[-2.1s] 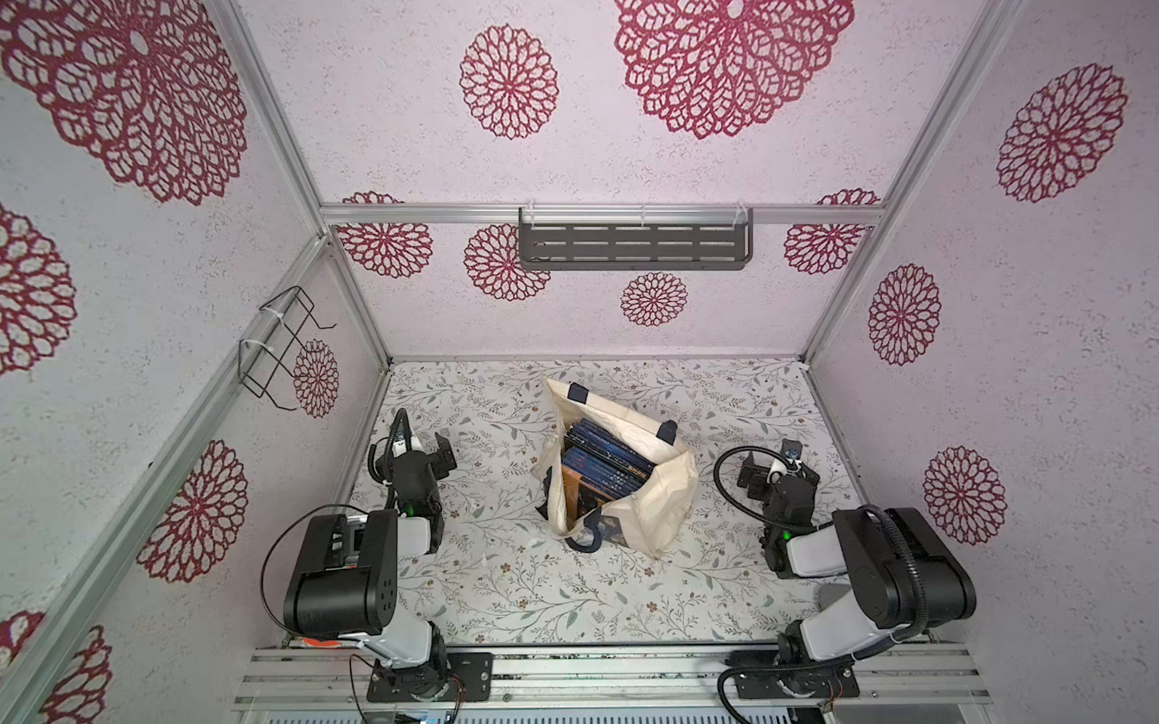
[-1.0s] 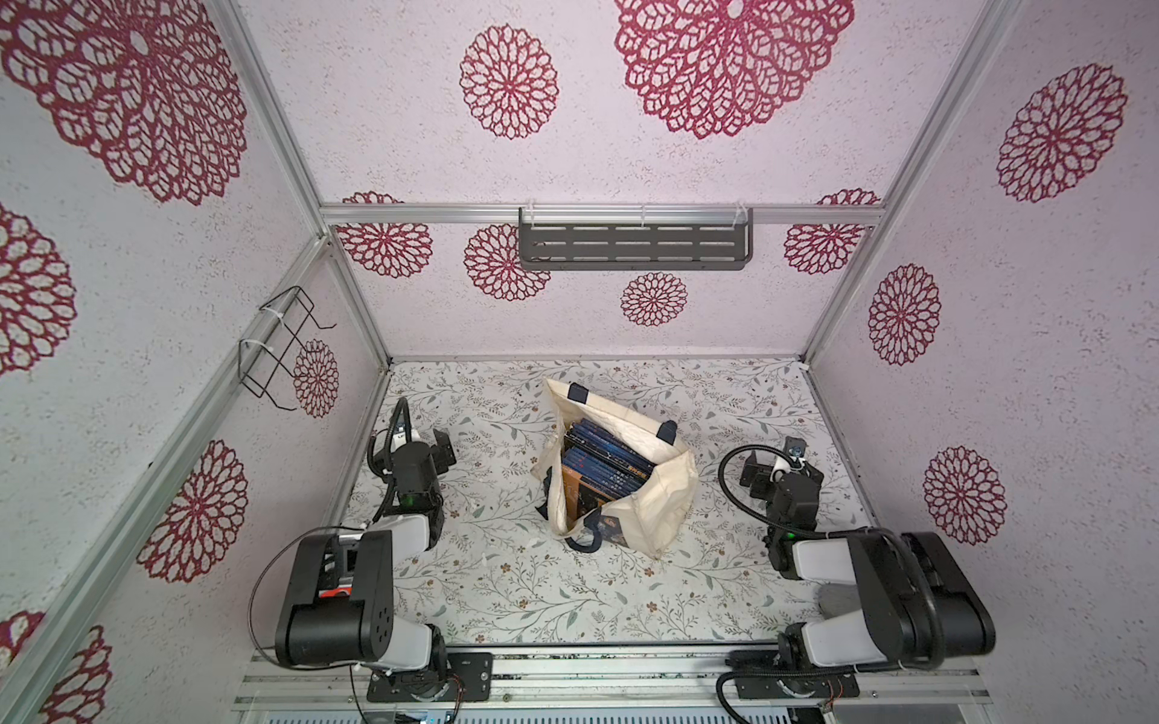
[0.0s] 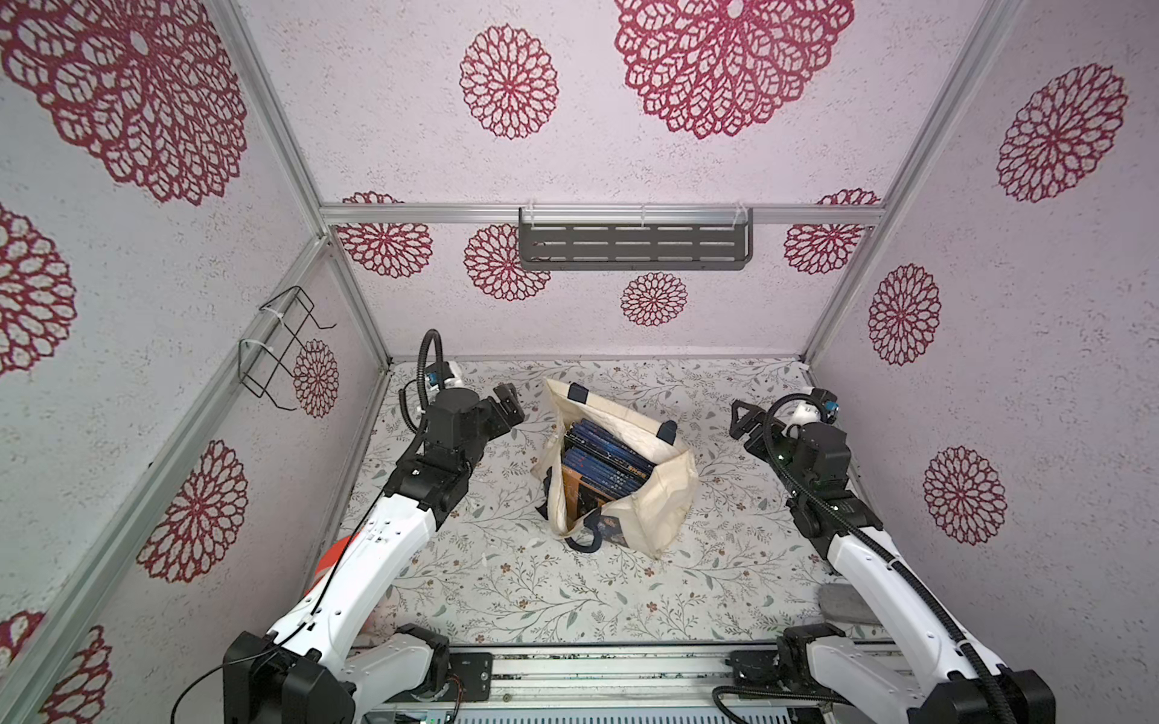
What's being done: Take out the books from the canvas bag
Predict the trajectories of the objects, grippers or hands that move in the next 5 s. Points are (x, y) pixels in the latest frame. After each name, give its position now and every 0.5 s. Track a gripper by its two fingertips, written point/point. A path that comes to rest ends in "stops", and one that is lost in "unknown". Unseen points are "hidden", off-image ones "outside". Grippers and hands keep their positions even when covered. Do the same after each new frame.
cream canvas bag: (616, 472) (616, 472) (616, 472) (616, 472) (616, 472) (616, 472) (614, 472) (611, 471) (595, 453) (576, 431) (569, 448)
orange and black book: (589, 492) (589, 492) (589, 492) (589, 492) (589, 491) (583, 489) (583, 489) (582, 483) (576, 469) (569, 453) (577, 461)
blue book with yellow label: (598, 476) (598, 476) (598, 476) (598, 476) (598, 474) (596, 474) (596, 474) (599, 468) (588, 449) (573, 427) (576, 442)
blue book with white barcode: (603, 465) (603, 465) (603, 465) (603, 465) (603, 465) (601, 465) (601, 465) (603, 459) (589, 440) (572, 418) (575, 433)
stack of dark blue books: (610, 449) (610, 449) (610, 449) (610, 449) (610, 447) (608, 447) (608, 447) (608, 444) (591, 426) (568, 403) (571, 421)
robot's left gripper: (470, 408)/(509, 388) (504, 395)/(552, 389) (512, 413)/(560, 416) (515, 412)/(562, 415) (520, 414)/(554, 416) (538, 418)/(541, 418) (538, 420)/(539, 420) (533, 426)/(533, 426) (519, 400)/(520, 399) (494, 404)/(494, 404) (515, 469)/(516, 469)
robot's right gripper: (734, 404)/(769, 425) (703, 421)/(740, 441) (659, 456)/(699, 471) (639, 464)/(681, 478) (634, 464)/(678, 478) (639, 455)/(683, 475) (638, 476)/(665, 489) (653, 477)/(655, 478) (635, 400)/(636, 401) (598, 374)/(599, 374) (629, 434)/(630, 434)

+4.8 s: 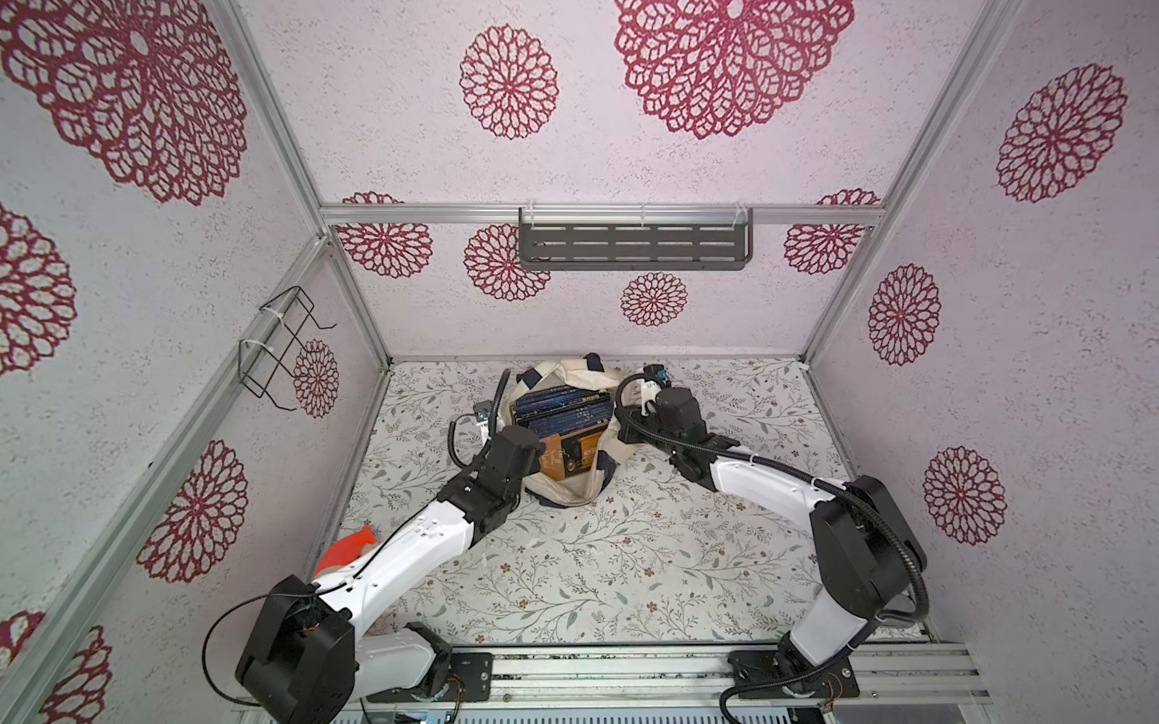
cream canvas bag: (565, 431) (572, 466) (569, 471) (564, 464) (566, 460) stops
orange and black book: (570, 451) (583, 473) (585, 483) (582, 479) (587, 473) (589, 472) (587, 474) (590, 478) (599, 480) (627, 468) (692, 427)
blue book with yellow label: (569, 425) (584, 460) (588, 470) (581, 465) (581, 462) (581, 462) (579, 460) (578, 457) (578, 458) (579, 465) (577, 474)
blue book with white barcode: (567, 416) (583, 451) (585, 461) (578, 456) (577, 453) (578, 453) (574, 451) (574, 448) (575, 448) (574, 453) (572, 460)
stack of dark blue books: (561, 404) (581, 440) (580, 450) (572, 444) stops
robot's left gripper: (511, 441)/(511, 441) (524, 494)/(524, 494) (529, 497)/(529, 497) (528, 469)/(529, 469) (531, 475)/(531, 475) (534, 477)/(535, 477) (531, 474)/(532, 474) (531, 475)/(532, 475) (534, 478)/(535, 478) (533, 475)/(533, 475) (521, 473)/(522, 473)
robot's right gripper: (614, 412)/(616, 412) (641, 450)/(642, 451) (647, 467)/(648, 467) (633, 450)/(636, 451) (641, 476)/(670, 487) (613, 464)/(636, 474) (588, 468)/(606, 475) (588, 479)/(597, 483) (604, 486)/(608, 489) (630, 485)/(634, 488) (692, 447)/(697, 449)

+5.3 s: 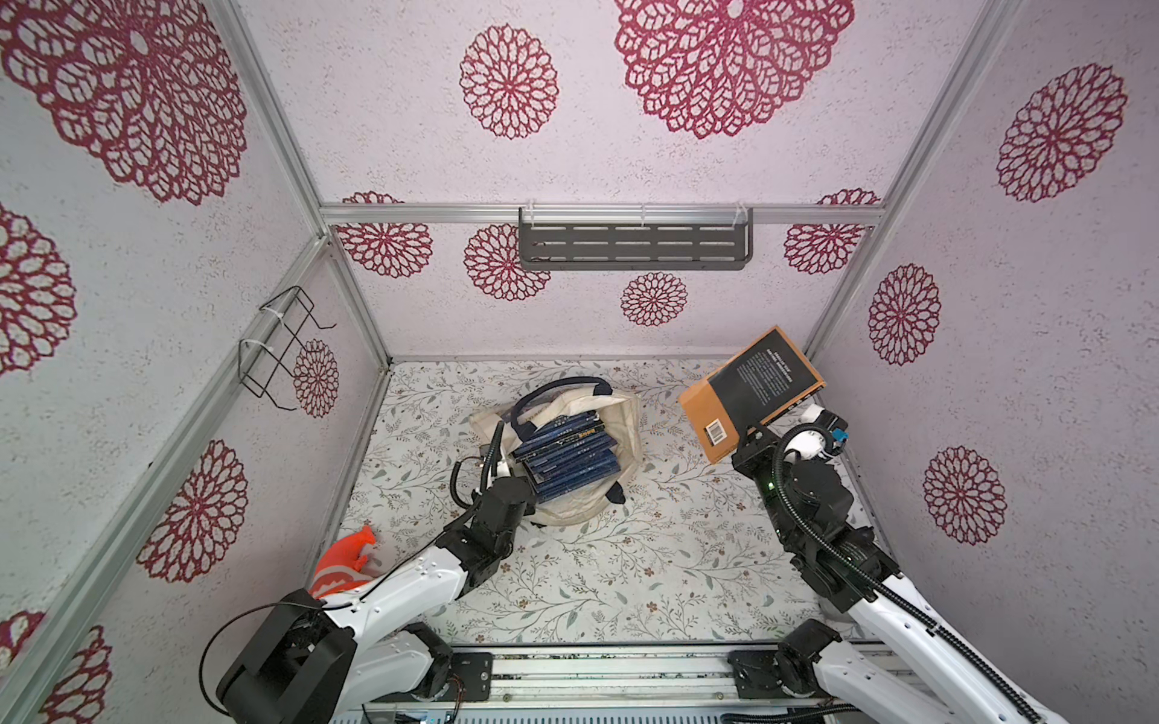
orange and black book: (751, 395) (758, 421) (765, 447) (756, 447) stops
robot's right gripper: (744, 418)/(748, 422) (754, 412)/(757, 416) (760, 458)/(762, 463) (752, 458)/(753, 463) (743, 449)/(748, 470) (746, 446)/(758, 483) (688, 438)/(708, 465) (601, 458)/(623, 472) (577, 479)/(595, 489) (569, 485)/(580, 492) (570, 479)/(577, 483)

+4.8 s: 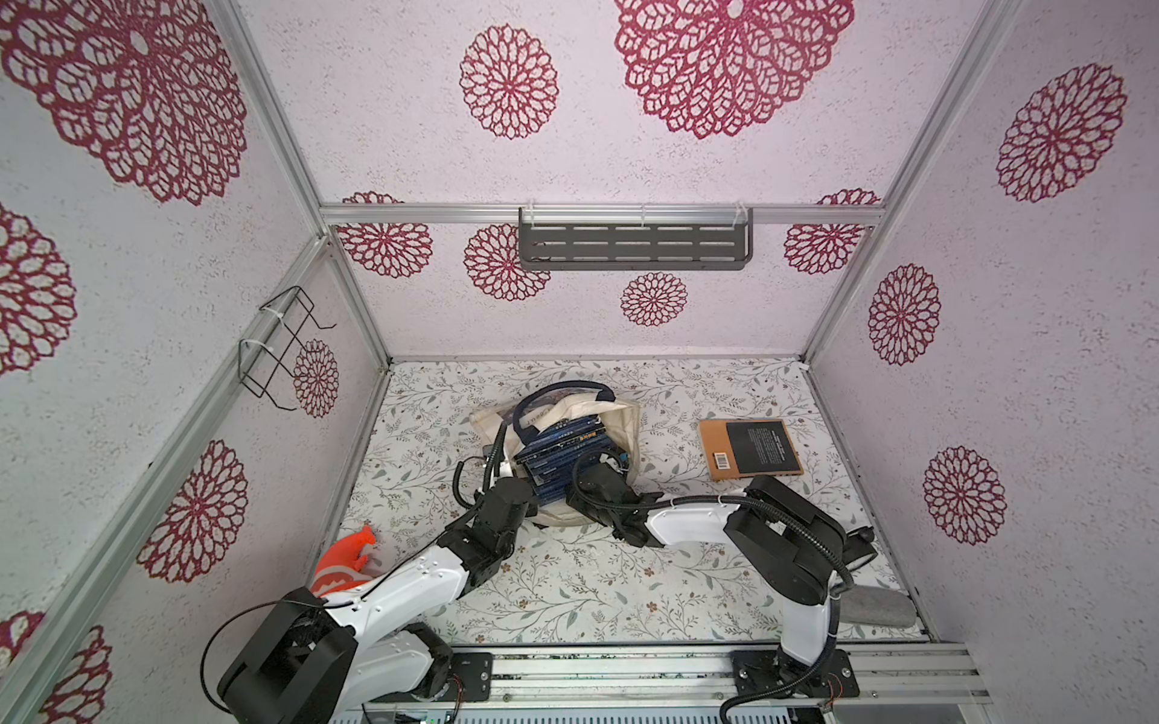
blue book with yellow label: (578, 476) (576, 469) (587, 472) (585, 469) (599, 472) (614, 474) (699, 418) (761, 425) (761, 445) stops
robot's right gripper: (568, 485)/(579, 492) (572, 472)/(577, 475) (588, 477)/(592, 479) (586, 472)/(599, 479) (592, 480)/(595, 482) (617, 482)/(621, 484) (696, 439)/(699, 441) (753, 440)/(755, 443) (757, 453)/(758, 456) (752, 457)/(756, 472) (746, 448)/(755, 474)

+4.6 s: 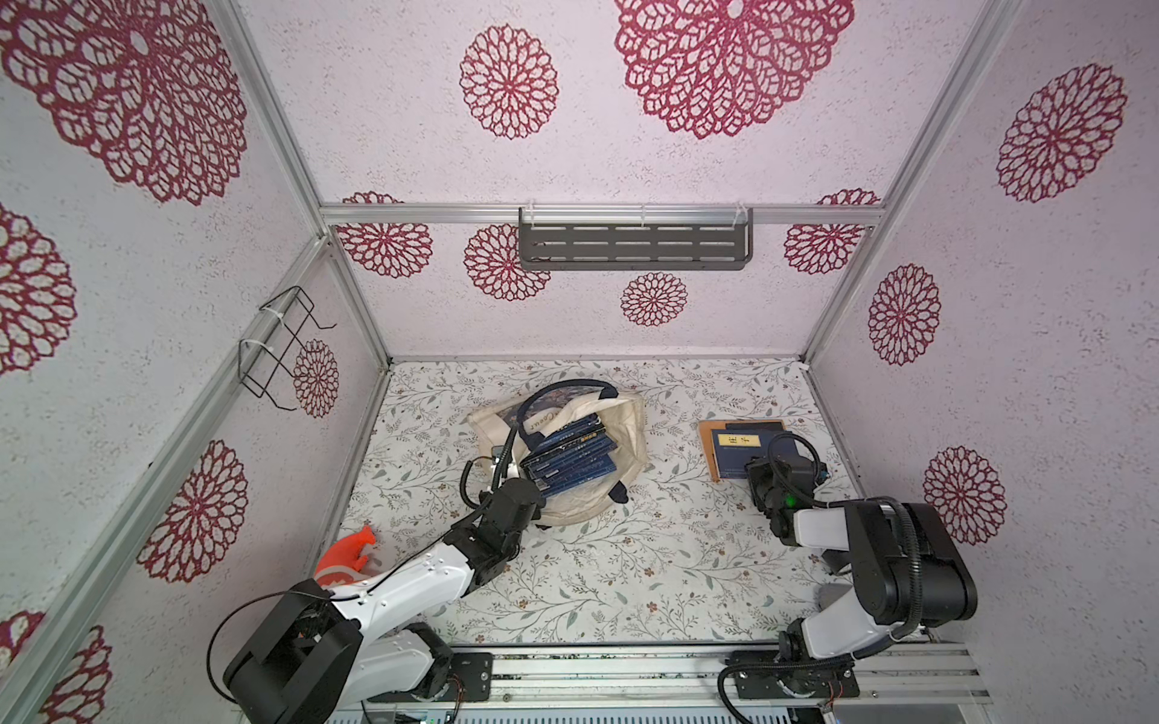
robot's right gripper: (751, 456)/(756, 477) (744, 444)/(753, 469) (736, 430)/(750, 464) (724, 440)/(743, 475) (626, 455)/(646, 471) (578, 475)/(596, 486) (572, 474)/(585, 483) (576, 467)/(580, 471) (591, 471)/(597, 475) (584, 473)/(595, 481) (596, 479)/(599, 481)

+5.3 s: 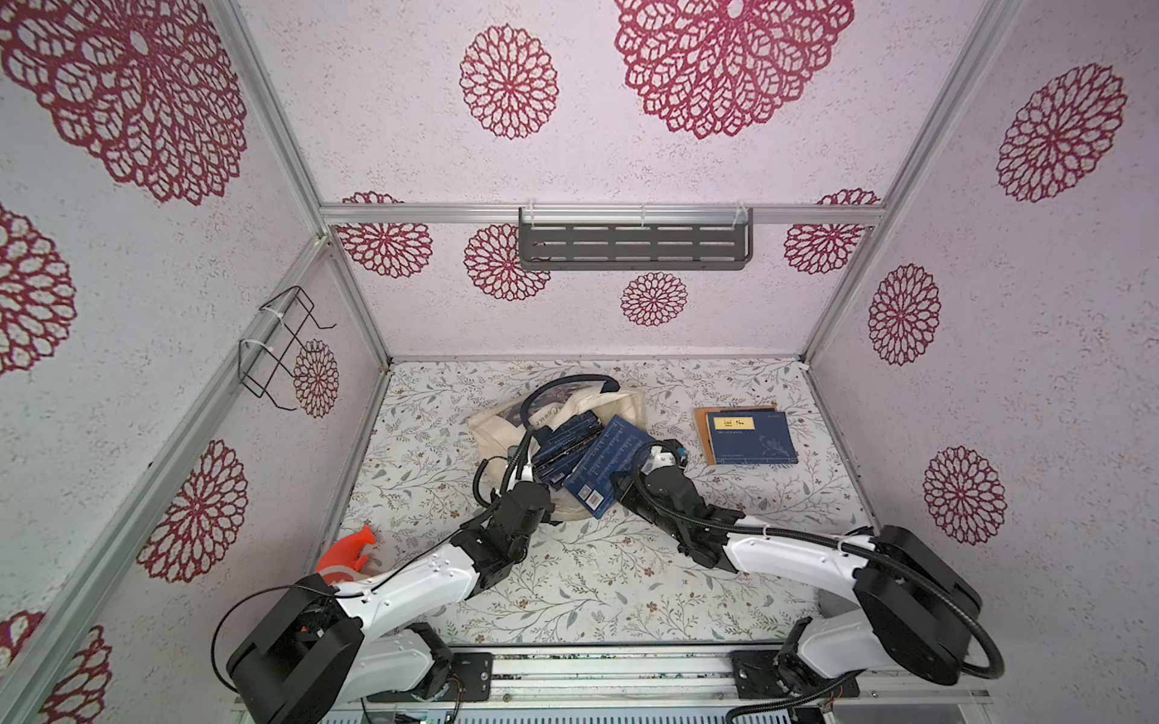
blue book with white barcode: (608, 465) (685, 441) (762, 416) (762, 434) (759, 441) stops
robot's right gripper: (612, 476)/(615, 478) (692, 442)/(694, 445) (756, 425)/(758, 428) (762, 441)/(764, 445) (757, 452)/(757, 456) (755, 438)/(758, 448) (749, 433)/(757, 465) (748, 438)/(758, 474) (748, 433)/(760, 471) (746, 436)/(761, 474) (705, 418)/(733, 447)

